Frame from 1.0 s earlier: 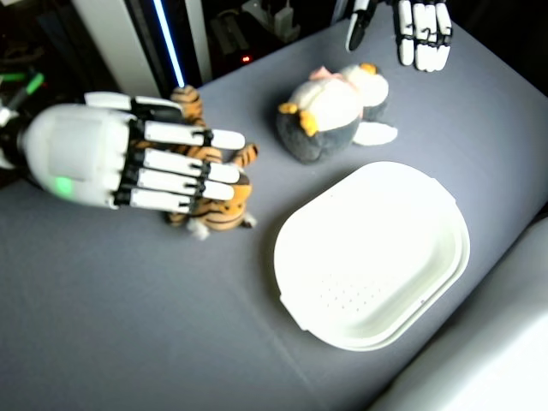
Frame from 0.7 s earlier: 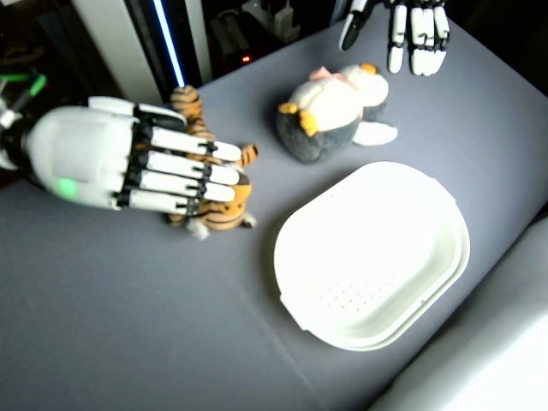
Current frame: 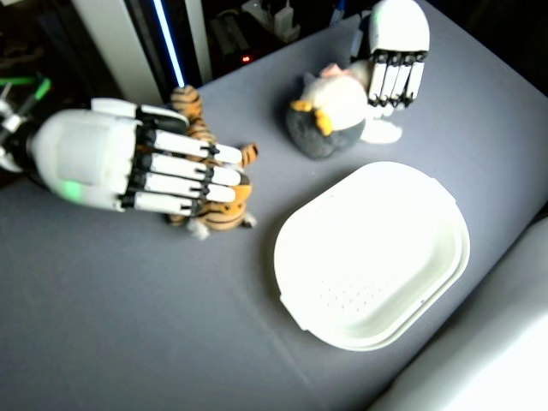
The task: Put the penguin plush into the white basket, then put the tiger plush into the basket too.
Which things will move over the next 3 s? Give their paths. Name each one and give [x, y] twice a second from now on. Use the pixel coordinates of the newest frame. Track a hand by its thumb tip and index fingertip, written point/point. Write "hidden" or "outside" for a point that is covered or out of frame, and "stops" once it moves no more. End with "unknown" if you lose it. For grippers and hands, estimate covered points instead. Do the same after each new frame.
grey and white penguin plush: [341, 110] [409, 92] [417, 164] [418, 173] [420, 182] stops
orange striped tiger plush: [206, 174] [206, 174] [206, 174] [206, 174] [206, 174] [210, 178] [262, 220]
left robot hand: [186, 124]/[241, 156] [187, 130]/[241, 160] [188, 133]/[241, 162] [183, 115]/[238, 132] [178, 98]/[235, 102] [193, 129]/[230, 144] [262, 162]/[300, 166]
right robot hand: [354, 63]/[373, 105] [406, 36]/[449, 66] [420, 102]/[462, 146] [390, 84]/[435, 109] [360, 66]/[408, 73] [355, 63]/[409, 73] [365, 67]/[408, 75]

